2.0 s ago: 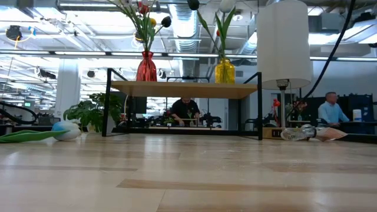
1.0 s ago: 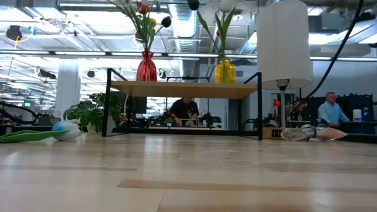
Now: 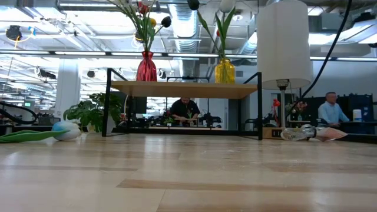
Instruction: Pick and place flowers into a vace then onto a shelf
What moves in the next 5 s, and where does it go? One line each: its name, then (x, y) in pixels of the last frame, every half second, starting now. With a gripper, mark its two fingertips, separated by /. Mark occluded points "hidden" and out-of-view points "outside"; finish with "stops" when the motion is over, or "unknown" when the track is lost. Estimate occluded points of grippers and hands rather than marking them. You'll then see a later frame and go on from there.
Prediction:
robot's right gripper: outside outside outside outside outside outside outside outside (225, 2)/(225, 2) (225, 4)/(225, 4) (224, 11)/(224, 11)

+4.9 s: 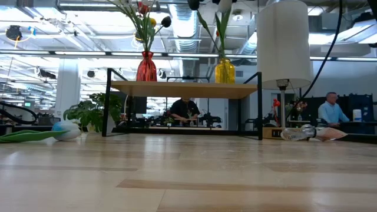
green leafy flower stem: hidden hidden hidden hidden hidden hidden hidden hidden (219, 4) (221, 12) (223, 21)
robot's right gripper: (224, 10)/(224, 10) (223, 10)/(223, 10) (223, 10)/(223, 10) (223, 10)/(223, 10) (221, 10)/(224, 10) (220, 9)/(225, 9) (221, 3)/(226, 3) outside outside outside outside

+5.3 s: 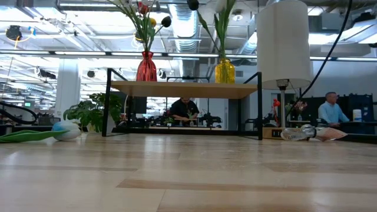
robot's left gripper: outside outside outside outside (60, 5)/(60, 1) outside outside outside outside outside outside

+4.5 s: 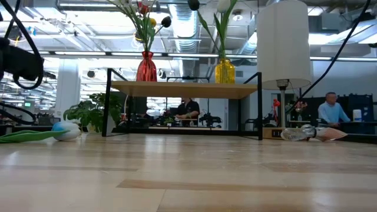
blue and white tulip: (46, 134) (46, 133) (46, 133) (46, 133) hidden hidden hidden (84, 11) (82, 8) (91, 8) (94, 8)
robot's left gripper: outside outside outside outside (63, 42)/(63, 42) outside outside outside outside outside outside

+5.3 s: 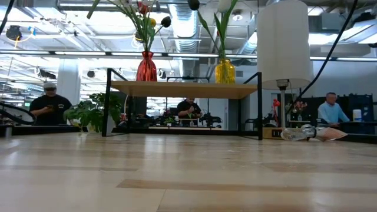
blue and white tulip: (94, 8) (86, 5) (82, 3) (82, 3) (82, 2) hidden hidden hidden hidden hidden hidden

